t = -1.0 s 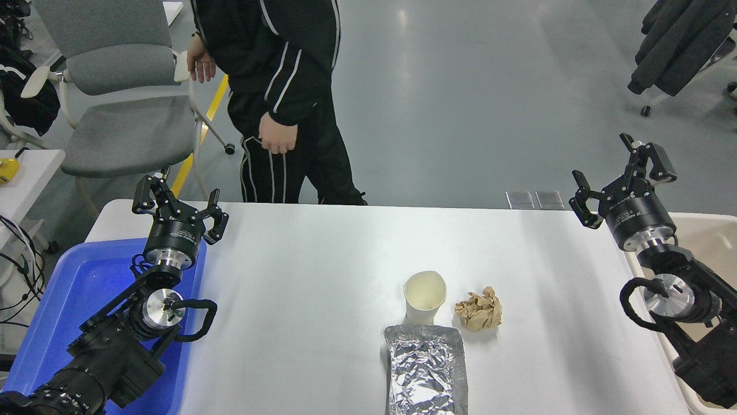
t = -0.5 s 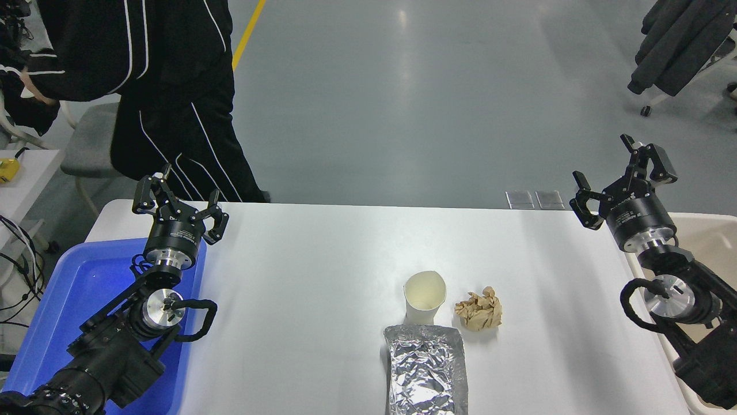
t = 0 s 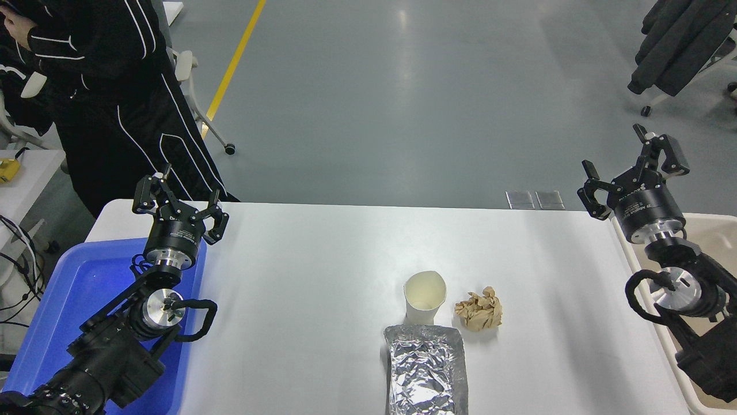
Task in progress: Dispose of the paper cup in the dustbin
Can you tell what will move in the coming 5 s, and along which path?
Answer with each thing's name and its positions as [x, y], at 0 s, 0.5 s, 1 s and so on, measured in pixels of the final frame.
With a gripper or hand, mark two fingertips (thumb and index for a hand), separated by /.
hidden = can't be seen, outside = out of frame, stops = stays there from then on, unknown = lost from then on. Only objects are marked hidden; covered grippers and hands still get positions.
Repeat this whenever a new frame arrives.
right gripper: [585, 163]/[637, 127] [590, 161]/[641, 126] [583, 166]/[623, 128] [563, 150]/[579, 107] [518, 135]/[507, 96] [431, 172]/[420, 154] [392, 241]/[388, 235] [400, 276]/[396, 269] [403, 289]/[395, 282] [419, 288]/[411, 281] [428, 289]/[420, 281]
human hand on the left: outside [41, 97]/[25, 108] [42, 99]/[33, 111] [61, 117]/[53, 130] [64, 123]/[56, 139] [58, 129]/[50, 145] [61, 135]/[51, 149] [71, 129]/[58, 148] stops
human hand on the right: [6, 21]/[2, 10] [58, 80]/[64, 88] [84, 90]/[89, 102] [80, 88]/[85, 100] [89, 102]/[91, 112] [101, 113]/[104, 124] [96, 112]/[100, 123] [107, 116]/[113, 128] stops

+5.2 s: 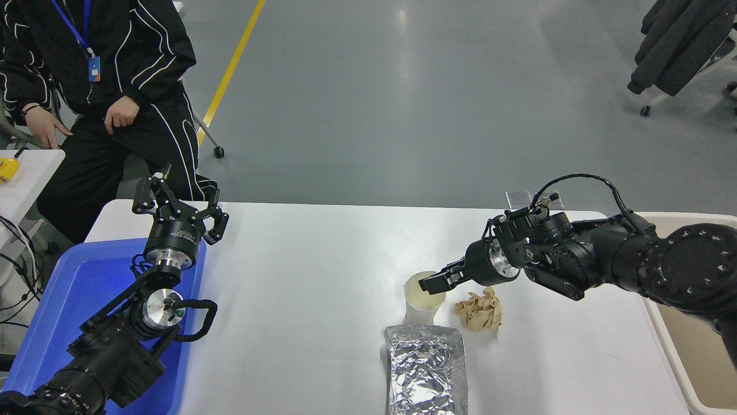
white paper cup: [424, 299] [424, 296] [415, 284] [434, 184] [571, 112] [693, 159] [731, 226] [721, 282] [707, 303] hidden hidden
right gripper: [430, 290]/[421, 282] [441, 289]/[428, 280] [438, 280]/[424, 271] [459, 186]/[447, 178] [599, 126]/[589, 118] outside outside outside [735, 297]/[725, 286] outside outside

